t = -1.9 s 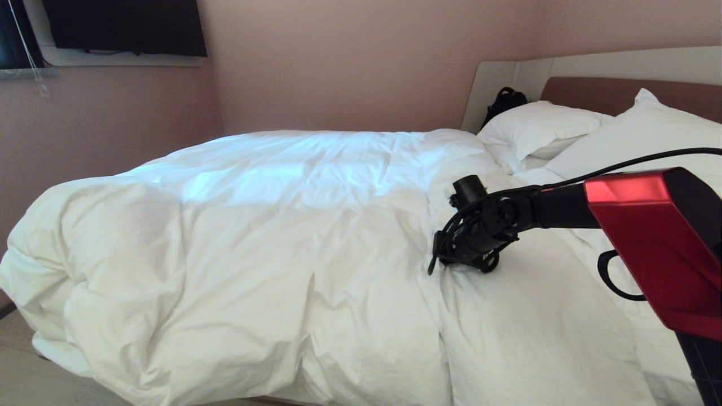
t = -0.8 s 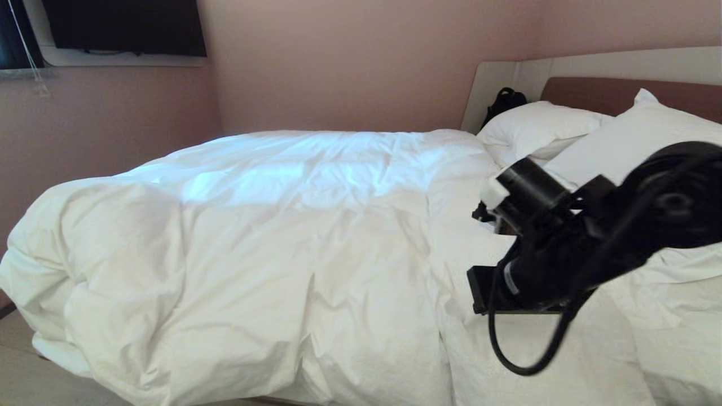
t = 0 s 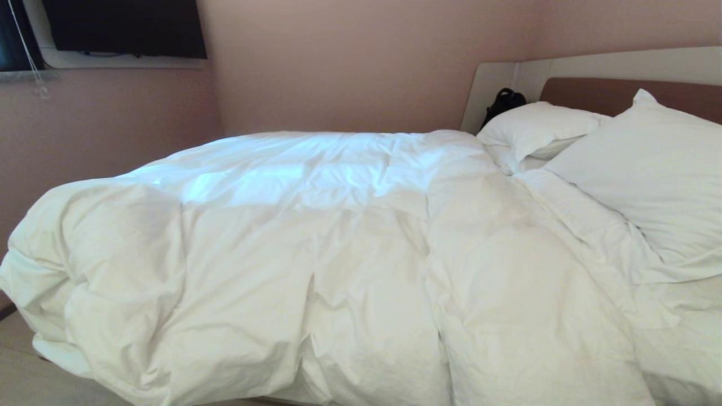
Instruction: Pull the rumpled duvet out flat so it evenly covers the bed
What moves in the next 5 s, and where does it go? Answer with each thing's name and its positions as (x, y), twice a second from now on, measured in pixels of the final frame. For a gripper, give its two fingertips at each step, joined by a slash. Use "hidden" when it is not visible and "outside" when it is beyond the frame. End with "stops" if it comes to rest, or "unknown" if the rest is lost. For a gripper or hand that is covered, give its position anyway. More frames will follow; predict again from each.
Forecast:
white duvet: (322, 274) (322, 274) (322, 274) (322, 274) (322, 274) (322, 274) (322, 274) (322, 274) (329, 274) (356, 274) (397, 274)

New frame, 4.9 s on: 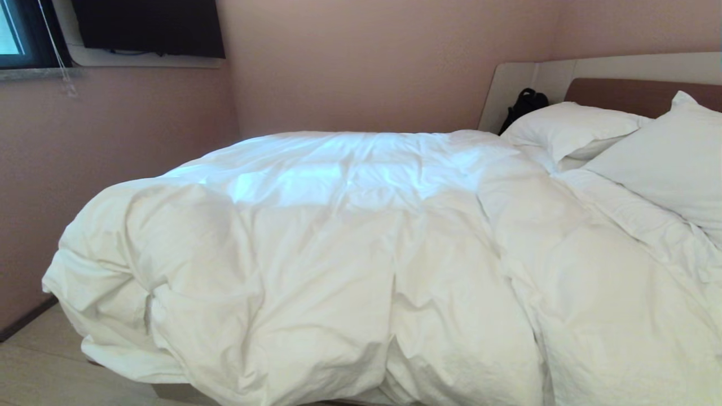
white duvet: (393, 274) (424, 271) (453, 268) (474, 266) (494, 263) (512, 260) (527, 253) (540, 245) (552, 238) (561, 234) (570, 230)

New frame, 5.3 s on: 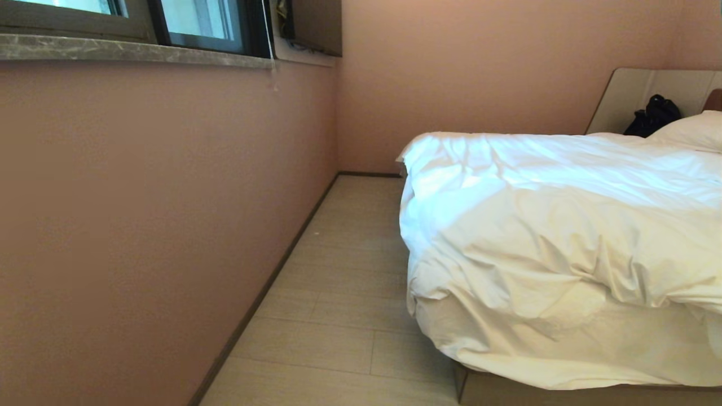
white duvet: (576, 230) (578, 231) (578, 245) (565, 267) stops
robot's right gripper: outside outside outside outside outside outside outside outside outside (611, 338)/(612, 338) (523, 339)/(523, 339)

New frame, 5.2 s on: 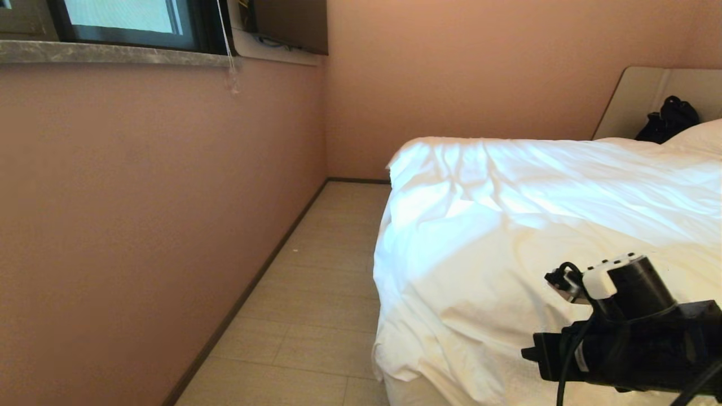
robot's right gripper: (516, 347)/(518, 347) (486, 352)/(519, 352) (464, 337)/(507, 338) (452, 336)/(498, 336) (449, 333)/(479, 334) (451, 329)/(472, 330) (472, 288)/(472, 288) (492, 213)/(492, 213) (536, 103)/(536, 103) (505, 170)/(505, 170) (472, 213)/(472, 213)

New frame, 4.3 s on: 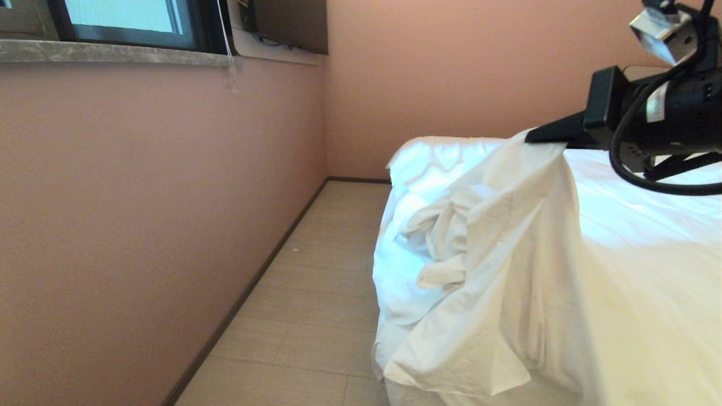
robot's right gripper: (522, 134)/(522, 134) (480, 211)/(480, 211) (468, 206)/(468, 206) (451, 233)/(464, 237) (437, 246)/(472, 256) (443, 217)/(492, 232) (442, 305)/(504, 304) (420, 355)/(481, 349) (397, 398)/(457, 384) (401, 396)/(460, 386) (402, 378)/(457, 370)

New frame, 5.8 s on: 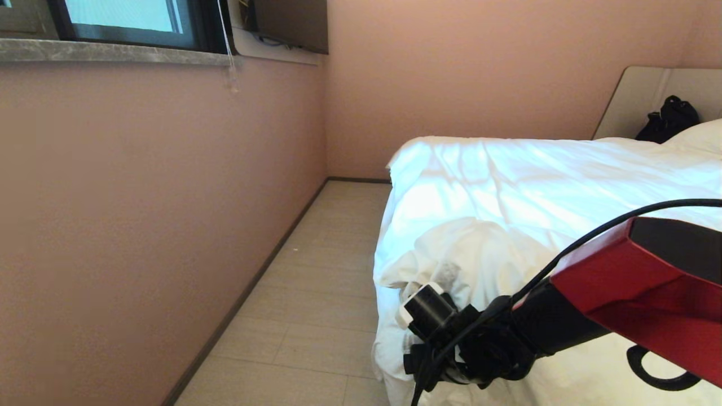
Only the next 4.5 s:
white duvet: (561, 271) (561, 271) (561, 270) (563, 268) (576, 258) (585, 251) (582, 255) (579, 258) stops
robot's right gripper: (402, 360)/(456, 355) (412, 354)/(457, 351) (436, 354)/(438, 354) (444, 317)/(445, 317) (484, 222)/(485, 223) (519, 177)/(520, 177) (533, 193)/(534, 194) (514, 216)/(515, 216) (508, 223)/(509, 223) (502, 224)/(516, 229)

